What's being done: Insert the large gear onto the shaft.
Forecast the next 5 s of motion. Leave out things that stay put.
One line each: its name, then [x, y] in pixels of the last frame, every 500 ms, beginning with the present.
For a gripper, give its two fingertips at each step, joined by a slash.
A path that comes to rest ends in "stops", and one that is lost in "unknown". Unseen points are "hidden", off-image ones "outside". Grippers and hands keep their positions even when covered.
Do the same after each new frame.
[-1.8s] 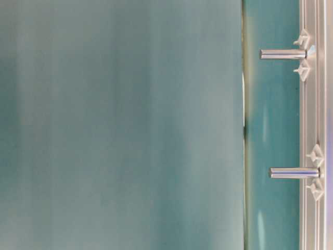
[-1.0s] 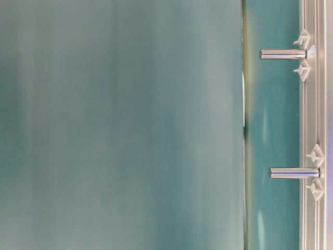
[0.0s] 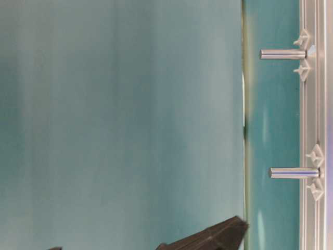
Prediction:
black robot gripper: [248, 225]/[238, 217] [293, 198]/[284, 189] outside outside outside outside outside outside outside outside outside

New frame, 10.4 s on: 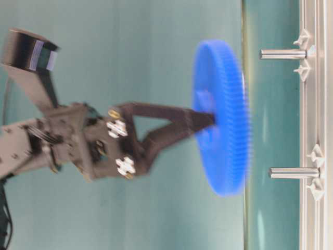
large blue gear: [221, 118] [222, 81] [232, 54] [250, 47] [256, 51] [255, 55] [254, 59] [251, 62] [253, 56] [258, 54] [263, 53]
black robot gripper: [215, 119]/[209, 117] [216, 84]/[210, 84] [228, 55]/[222, 58] [248, 45]/[241, 51] [253, 48]/[246, 54] [252, 51]/[245, 57] [251, 54]/[243, 61] [249, 57]/[241, 64] [251, 51]/[243, 60] [256, 47]/[246, 57] [261, 45]/[251, 56]

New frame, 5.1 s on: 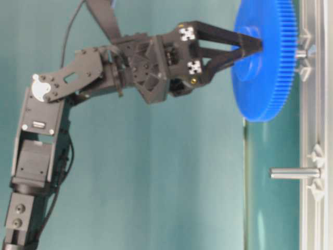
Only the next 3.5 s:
large blue gear: [264, 53] [264, 52] [264, 52] [264, 52] [280, 53] [297, 54] stops
black robot gripper: [262, 45]/[252, 56] [262, 44]/[252, 56] [262, 44]/[252, 56] [262, 45]/[252, 56] [256, 48]/[242, 60] [248, 50]/[231, 63] [244, 48]/[227, 62] [240, 46]/[224, 61]

